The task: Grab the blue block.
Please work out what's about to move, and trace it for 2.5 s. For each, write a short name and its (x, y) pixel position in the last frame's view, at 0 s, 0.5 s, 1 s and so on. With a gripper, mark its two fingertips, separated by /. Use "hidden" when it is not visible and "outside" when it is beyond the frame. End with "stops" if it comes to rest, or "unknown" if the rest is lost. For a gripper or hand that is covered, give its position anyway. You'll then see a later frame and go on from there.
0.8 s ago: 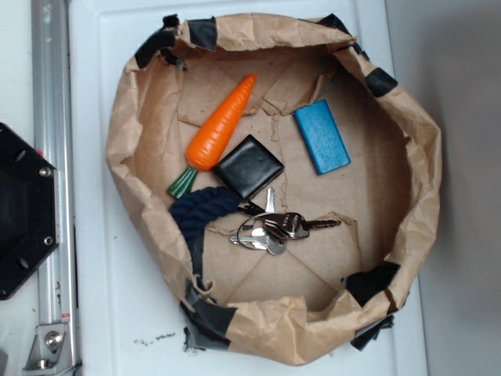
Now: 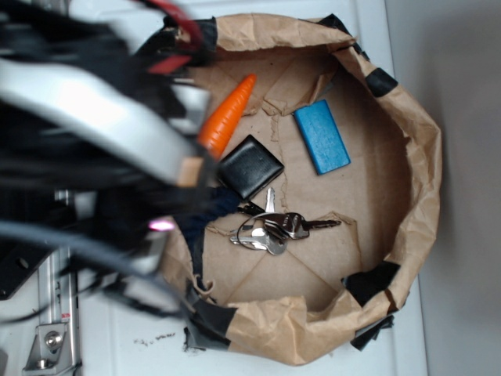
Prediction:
blue block: (322, 136) (322, 136) (322, 136) (318, 143) (312, 147) (277, 163)
orange toy carrot: (215, 133) (215, 133) (215, 133) (215, 133) (215, 133) (198, 124)
black square box: (248, 167) (248, 167) (247, 167) (245, 162) (243, 161) (212, 168)
bunch of keys: (277, 226) (277, 226) (277, 226) (279, 225) (280, 225) (268, 233)
navy blue rope: (198, 215) (198, 215) (196, 216) (196, 214) (196, 214) (186, 217)
robot's right gripper: (177, 144)/(144, 243) (281, 136)/(240, 204) (320, 118)/(282, 177) (343, 111)/(306, 166) (331, 139)/(298, 185) (292, 151)/(277, 202)

